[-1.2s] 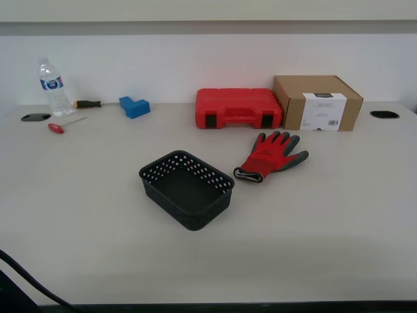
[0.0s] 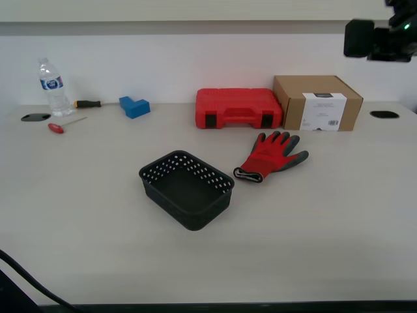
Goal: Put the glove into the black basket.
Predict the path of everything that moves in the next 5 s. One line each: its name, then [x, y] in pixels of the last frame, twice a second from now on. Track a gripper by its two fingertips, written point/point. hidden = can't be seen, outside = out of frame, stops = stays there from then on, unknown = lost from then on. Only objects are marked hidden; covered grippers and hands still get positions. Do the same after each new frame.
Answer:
red and gray work glove: [270, 156] [270, 156] [270, 156] [270, 156] [267, 158] [257, 147] [233, 115] [197, 106] [194, 163] [190, 188] [188, 193]
robot's right gripper: [364, 59]/[364, 59] [309, 86]/[309, 86] [289, 146]/[292, 146] [283, 127]/[300, 128] [265, 142]/[282, 143] [262, 142]/[263, 142] [245, 64]/[245, 64] [190, 71]/[190, 71] [192, 129]/[192, 129] [189, 164]/[190, 164] [193, 180]/[193, 180]

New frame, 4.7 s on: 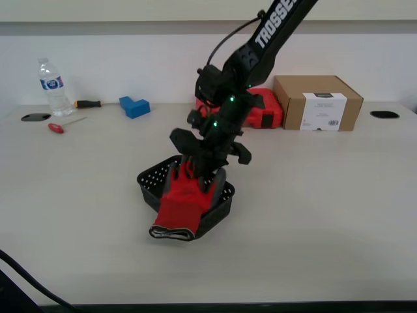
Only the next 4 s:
red and gray work glove: [188, 199] [188, 189] stops
robot's right gripper: [194, 179]/[194, 179] [184, 166]/[189, 167] [167, 116]/[184, 118] outside outside stops

